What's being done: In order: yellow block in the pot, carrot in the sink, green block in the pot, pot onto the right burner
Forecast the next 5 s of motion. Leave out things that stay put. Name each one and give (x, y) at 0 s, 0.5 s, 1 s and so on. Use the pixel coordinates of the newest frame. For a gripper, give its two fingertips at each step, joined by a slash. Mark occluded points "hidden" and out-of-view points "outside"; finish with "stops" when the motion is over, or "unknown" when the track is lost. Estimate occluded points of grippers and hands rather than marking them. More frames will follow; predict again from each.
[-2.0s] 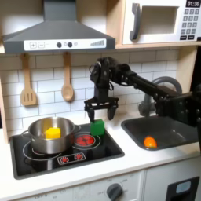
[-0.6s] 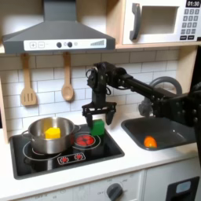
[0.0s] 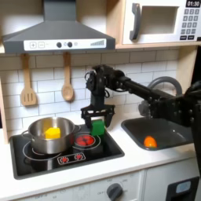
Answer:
green block: (97, 128) (97, 128) (97, 128) (97, 128) (97, 128) (97, 128) (98, 126) (101, 121) (105, 115) (97, 116) (92, 113)
gripper: (90, 126)/(104, 124) (89, 130)/(104, 128) (88, 131)/(103, 129) (88, 132)/(102, 129) (88, 134)/(103, 131) (91, 133)/(101, 132) (92, 133)/(103, 131) (95, 125)/(106, 124) (98, 119)/(110, 118) (92, 120)/(104, 118) (85, 118)/(97, 116)

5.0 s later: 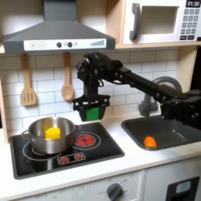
green block: (92, 113) (85, 112) (78, 114) (72, 115) (70, 116) (68, 117) (66, 119) (65, 120) (64, 121) (64, 121) (64, 123)
gripper: (85, 118)/(97, 116) (78, 116)/(90, 114) (71, 118)/(83, 116) (65, 120)/(77, 117) (63, 121)/(75, 118) (62, 122)/(73, 119) (59, 123)/(71, 119) (57, 124)/(69, 120) (57, 126)/(69, 123) (57, 126)/(69, 123) (55, 125)/(71, 121)

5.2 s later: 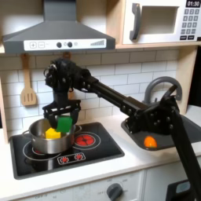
gripper: (55, 125)/(71, 121) (55, 123)/(71, 119) (55, 118)/(72, 114) (56, 119)/(72, 115) (58, 118)/(74, 114) (63, 114)/(79, 111) (73, 114)/(84, 111) (79, 113)/(80, 113) (79, 115)/(79, 115) (74, 114)/(74, 114) (72, 114)/(72, 114)

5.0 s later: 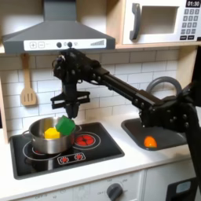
green block: (65, 125) (65, 126) (64, 128) (62, 133) (61, 134) (61, 134) (61, 134) (61, 134) (61, 134) (63, 134) (66, 133)
yellow block: (52, 135) (52, 135) (48, 135) (47, 135) (46, 135) (46, 135) (46, 135) (46, 135) (46, 135) (48, 135) (51, 134)
steel pot: (52, 135) (52, 135) (52, 135) (52, 135) (52, 135) (52, 135) (52, 135) (52, 135) (52, 135) (54, 135) (57, 135)
gripper: (72, 114)/(72, 114) (68, 117)/(68, 117) (66, 119)/(66, 119) (65, 120)/(65, 120) (72, 123)/(75, 123) (69, 123)/(82, 121) (69, 122)/(82, 119) (68, 125)/(79, 123) (68, 125)/(74, 124) (71, 124)/(72, 124) (73, 125)/(73, 125)

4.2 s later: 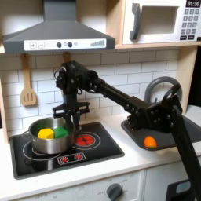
green block: (61, 134) (64, 133) (67, 133) (71, 133) (79, 132) (86, 131) (89, 130) (91, 130) stops
yellow block: (46, 135) (49, 134) (52, 133) (56, 133) (65, 131) (72, 130) (75, 129) (77, 129) stops
steel pot: (52, 135) (55, 135) (58, 134) (62, 134) (71, 132) (78, 131) (81, 130) (83, 130) stops
gripper: (71, 125)/(73, 124) (72, 124)/(72, 124) (75, 125)/(75, 125) (84, 125)/(84, 125) (93, 124)/(93, 124) (99, 123)/(99, 123) (103, 123)/(103, 123) (102, 121)/(108, 120) (103, 111)/(119, 109) (111, 117)/(116, 116) (113, 123)/(113, 123)

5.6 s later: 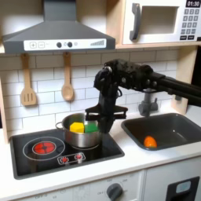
gripper: (104, 130)/(104, 130) (97, 136)/(97, 136) (93, 145)/(93, 145) (88, 147)/(88, 147) (85, 148)/(85, 148) (82, 149)/(82, 149) (82, 150)/(82, 150) (81, 151)/(81, 151) (81, 153)/(81, 153) (80, 154)/(80, 154) (80, 155)/(80, 155)

